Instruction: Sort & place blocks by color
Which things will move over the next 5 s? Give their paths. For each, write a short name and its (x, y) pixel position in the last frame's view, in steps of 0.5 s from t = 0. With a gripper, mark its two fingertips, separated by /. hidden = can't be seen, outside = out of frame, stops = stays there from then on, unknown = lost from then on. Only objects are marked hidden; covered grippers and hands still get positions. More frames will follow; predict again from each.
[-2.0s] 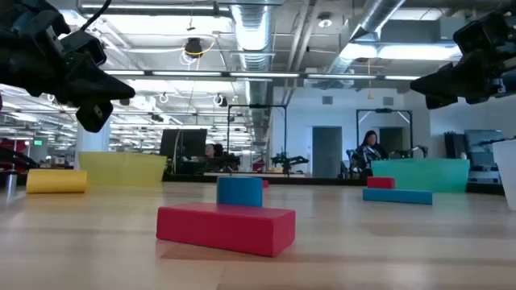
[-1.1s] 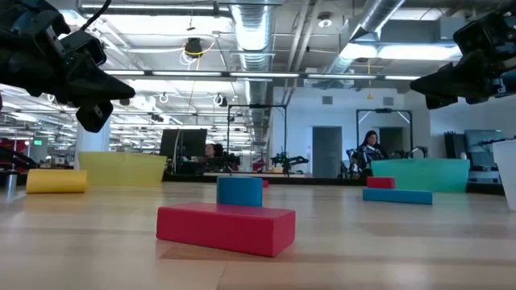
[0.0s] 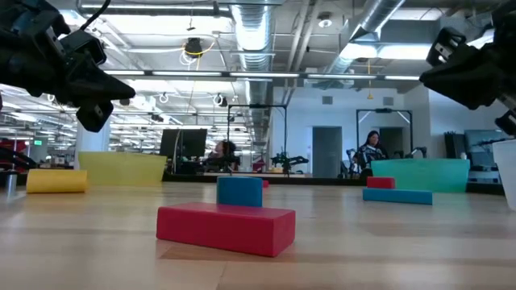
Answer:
small red block: (381, 184) (381, 184) (381, 184) (381, 184) (381, 184) (381, 184) (381, 184) (381, 184) (381, 184) (383, 143) (415, 138)
robot's left gripper: (133, 97)/(133, 97) (140, 92)/(140, 92) (141, 101)/(141, 101) (137, 110)/(137, 110) (148, 108)/(148, 108) (150, 88)/(151, 88) (146, 114)/(146, 112) (142, 108)/(142, 105) (139, 105)/(138, 101) (138, 104)/(138, 101) (136, 101)/(139, 100)
robot's right gripper: (427, 82)/(421, 77) (425, 37)/(420, 35) (394, 53)/(393, 57) (390, 58)/(389, 63) (376, 51)/(374, 57) (321, 94)/(323, 97) (353, 135)/(362, 140) (373, 175)/(380, 175) (385, 194)/(390, 192) (384, 146)/(388, 146) (417, 142)/(422, 140)

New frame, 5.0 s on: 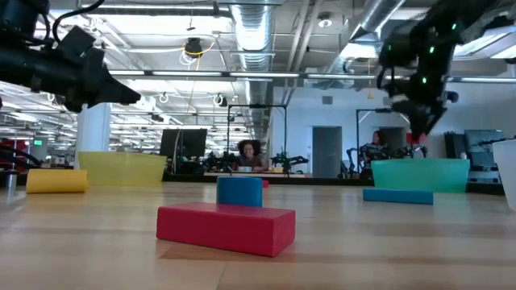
small red block: (415, 138) (411, 164) hidden hidden hidden hidden hidden hidden hidden hidden hidden
robot's left gripper: (136, 101)/(139, 100) (137, 110)/(140, 109) (136, 113)/(140, 111) (143, 111)/(145, 107) (140, 108)/(141, 104) (135, 100)/(135, 95) (135, 99)/(136, 95) (133, 105)/(135, 102) (125, 140)/(126, 137) (137, 122)/(138, 118) (143, 107)/(145, 102)
robot's right gripper: (417, 142)/(422, 140) (416, 166)/(422, 164) (421, 185)/(435, 179) (389, 143)/(403, 141) (335, 96)/(343, 102) (332, 66)/(336, 83) (313, 75)/(292, 96) (232, 66)/(220, 86) (230, 144)/(208, 151) (295, 209)/(271, 199) (414, 200)/(376, 192)

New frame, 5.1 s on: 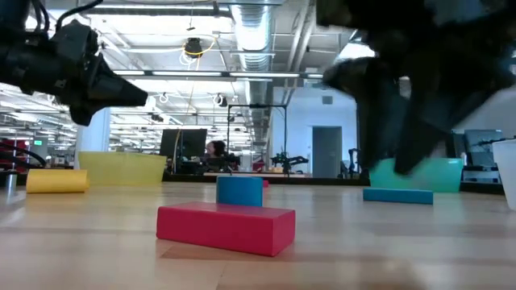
red rectangular block: (226, 229) (226, 229) (276, 231) (383, 238) (455, 245) (460, 246) (454, 242) (432, 229) (399, 179) (387, 133) (406, 166)
blue half-cylinder block: (239, 194) (239, 194) (326, 200) (341, 203) (339, 203) (342, 203) (343, 202) (343, 203) (330, 198) (310, 192) (310, 192)
robot's left gripper: (146, 101)/(148, 96) (155, 96)/(157, 91) (154, 101)/(156, 96) (153, 106)/(154, 101) (151, 112)/(153, 107) (150, 113)/(152, 108) (151, 117)/(154, 113) (151, 117)/(154, 114) (151, 117)/(154, 113) (152, 117)/(154, 114) (158, 107)/(163, 105)
robot's right gripper: (394, 173)/(363, 168) (182, 129)/(174, 141) (274, 236)/(252, 231) (327, 216)/(297, 225) (459, 142)/(381, 172) (472, 166)/(407, 182) outside/(433, 251) (444, 268)/(417, 249) (396, 149)/(386, 145) (402, 135)/(407, 132) (420, 162)/(428, 159)

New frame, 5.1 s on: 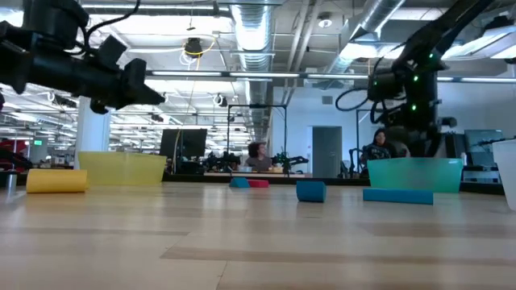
flat red block: (254, 184) (254, 184) (254, 184) (254, 184) (254, 184) (254, 184) (255, 184) (256, 184) (257, 184) (258, 184) (269, 161)
robot's left gripper: (161, 100)/(166, 99) (180, 87)/(185, 85) (222, 98)/(229, 94) (244, 146)/(245, 149) (249, 164)/(246, 167) (241, 178)/(236, 182) (242, 185)/(237, 188) (238, 184)/(235, 186) (247, 178)/(243, 182) (245, 185)/(241, 188) (246, 183)/(245, 184)
robot's right gripper: (420, 169)/(427, 166) (403, 176)/(415, 171) (360, 119)/(371, 121) (349, 92)/(357, 98) (351, 97)/(358, 102) (352, 99)/(359, 104) stops

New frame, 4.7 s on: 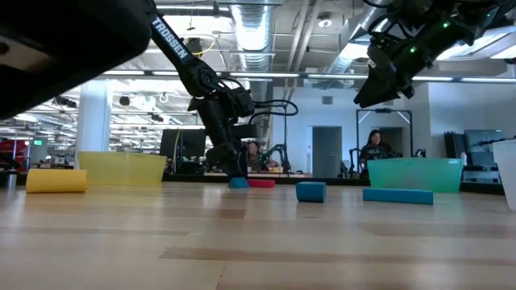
flat red block: (258, 184) (276, 146) (294, 109) (298, 93) (294, 90) (315, 112) (363, 129) (394, 146) (408, 171) hidden hidden
robot's left gripper: (245, 186)/(241, 188) (249, 170)/(249, 172) (278, 123)/(279, 126) (284, 91)/(286, 96) (279, 90)/(280, 96) (273, 95)/(277, 104) (268, 107)/(274, 114) (257, 131)/(264, 137) (261, 130)/(270, 134) (268, 126)/(276, 131) (282, 98)/(290, 102)
robot's right gripper: (353, 101)/(359, 105) (347, 107)/(355, 114) (339, 96)/(347, 110) (314, 83)/(319, 101) (297, 75)/(300, 92) (300, 96)/(301, 99) (358, 120)/(361, 120) (404, 144)/(407, 143) (400, 162)/(409, 157) (382, 150)/(396, 146) (349, 90)/(359, 100)

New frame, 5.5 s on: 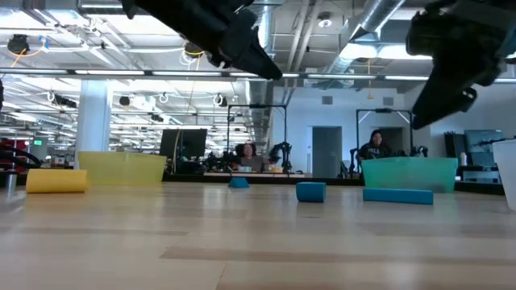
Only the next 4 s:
long blue block: (397, 196) (397, 196) (397, 196) (365, 165) (320, 76) (312, 66) (308, 61) (289, 68) (191, 101)
robot's left gripper: (270, 77)/(278, 77) (256, 89)/(266, 87) (247, 90)/(257, 93) (268, 95)/(270, 94) (289, 62)/(289, 55) (292, 50)/(293, 42) (294, 44)/(296, 36) (280, 66)/(282, 64) (188, 103)/(192, 103)
robot's right gripper: (411, 112)/(411, 127) (416, 170)/(409, 173) (411, 207)/(408, 202) (376, 171)/(376, 170) (329, 84)/(326, 86) (315, 69)/(314, 71) (316, 65)/(315, 67) (312, 63)/(313, 68) (322, 96)/(326, 98)

